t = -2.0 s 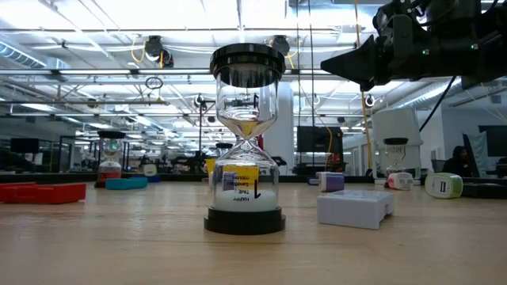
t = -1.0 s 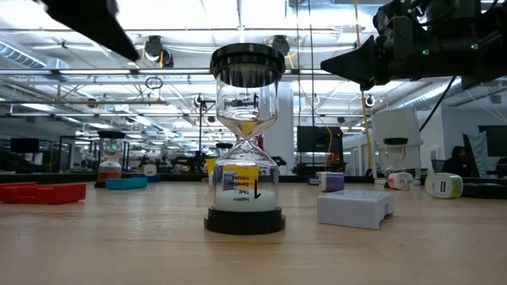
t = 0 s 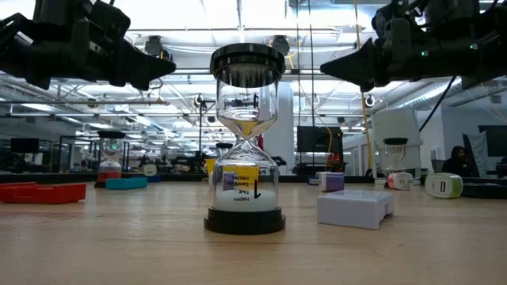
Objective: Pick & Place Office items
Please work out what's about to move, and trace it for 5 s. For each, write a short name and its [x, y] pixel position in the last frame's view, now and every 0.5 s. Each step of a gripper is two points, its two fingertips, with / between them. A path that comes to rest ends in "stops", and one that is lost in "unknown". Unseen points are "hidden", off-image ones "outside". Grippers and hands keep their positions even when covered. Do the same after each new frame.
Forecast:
white plastic box: [356, 208] [356, 208] [356, 208] [356, 208] [356, 208] [356, 208] [351, 208] [350, 207] [368, 170] hidden hidden
robot's right gripper: [321, 69]/[321, 69] [312, 81]/[313, 82] [354, 108]/[352, 108] [358, 114]/[341, 118] [393, 167]/[340, 167] [396, 189]/[340, 184] [387, 189]/[332, 184] [393, 226]/[336, 215] [383, 183]/[355, 184] outside/[485, 86] outside

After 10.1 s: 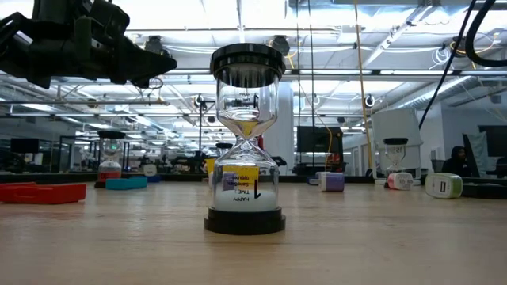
hourglass with red sand: [110, 159] [110, 159] [110, 159] [110, 159] [110, 159] [110, 159] [110, 159] [110, 159] [112, 155] [115, 151] [164, 133]
robot's left gripper: [176, 63]/[175, 62] [176, 63]/[175, 62] [177, 63]/[175, 62] [177, 63]/[175, 62] [182, 81]/[181, 80] [167, 98]/[167, 97] [116, 113]/[125, 109] [104, 131]/[119, 132] [102, 143]/[115, 145] [105, 146]/[115, 147] [170, 104]/[181, 100]
robot's right gripper: outside outside outside [372, 69]/[372, 69] [329, 83]/[329, 83] [323, 91]/[323, 92] [319, 87]/[319, 87] stops

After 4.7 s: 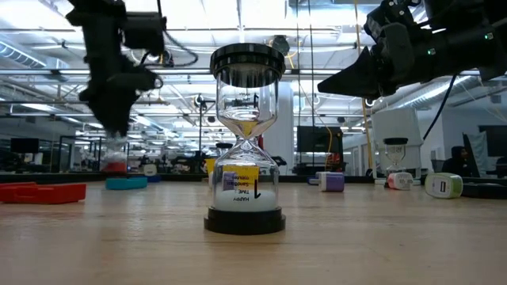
hourglass with red sand: [116, 149] [195, 122] hidden hidden hidden hidden hidden hidden hidden hidden hidden
robot's left gripper: [117, 137]/[126, 136] [202, 104]/[213, 100] [238, 111]/[250, 108] [240, 132]/[252, 131] [242, 143]/[254, 143] [241, 146]/[253, 147] [241, 153]/[253, 155] [242, 151]/[255, 152] [240, 137]/[254, 138] [240, 83]/[246, 82] [240, 73]/[240, 73]

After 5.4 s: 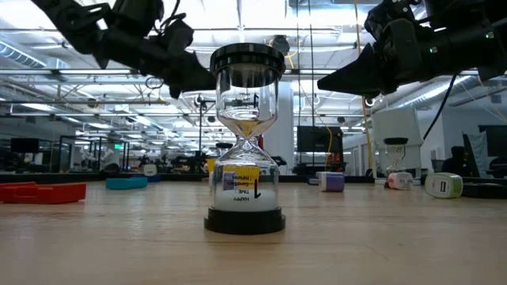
purple and white USB charger: [223, 181] [223, 181] [223, 181] [223, 181] [223, 181] [222, 181] [219, 181] [174, 150] [108, 107] hidden hidden
robot's left gripper: [224, 85]/[224, 85] [204, 87]/[204, 86] [203, 117]/[203, 117] [225, 144]/[225, 144] [232, 168]/[227, 171] [230, 179]/[227, 183] [229, 179]/[225, 181] [201, 154]/[194, 154] [123, 111]/[110, 104] outside outside

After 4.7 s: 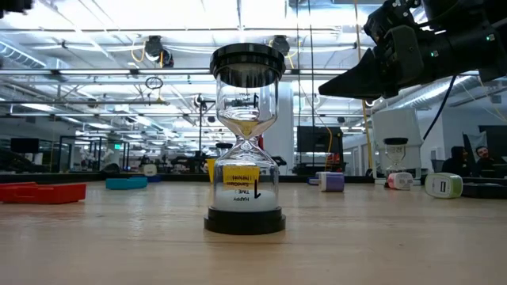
robot's left gripper: outside outside outside outside outside outside outside outside [81, 91]/[80, 91] [173, 82]/[173, 82] [169, 96]/[168, 95]
robot's right gripper: [321, 90]/[321, 90] [321, 90]/[321, 90] [321, 90]/[321, 90] [321, 90]/[321, 90] [321, 90]/[321, 90] [321, 90]/[321, 90] [321, 90]/[321, 90] [319, 83]/[319, 83] [316, 81]/[316, 82] [317, 78]/[317, 78] [345, 88]/[345, 88]

